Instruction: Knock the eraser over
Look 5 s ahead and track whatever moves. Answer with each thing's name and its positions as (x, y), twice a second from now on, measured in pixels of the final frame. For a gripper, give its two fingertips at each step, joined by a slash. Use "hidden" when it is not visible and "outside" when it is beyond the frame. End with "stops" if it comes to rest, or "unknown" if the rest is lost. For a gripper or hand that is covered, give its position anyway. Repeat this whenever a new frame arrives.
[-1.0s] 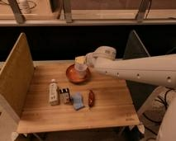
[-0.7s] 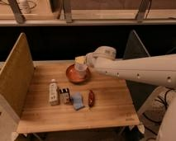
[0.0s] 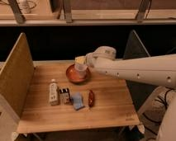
black and white sleeved eraser: (65, 96) (65, 96) (65, 96) (65, 96) (65, 96) (65, 96) (65, 96) (65, 96) (65, 94) (65, 90) (65, 88)
robot's right gripper: (77, 60)/(95, 59) (77, 60)/(95, 59) (82, 60)/(90, 59) (80, 70)/(81, 70) (73, 83)/(75, 83) (71, 89)/(72, 89) (68, 98)/(69, 98) (70, 107)/(71, 107) (66, 101)/(68, 101) (61, 92)/(62, 92) (71, 72)/(72, 71)

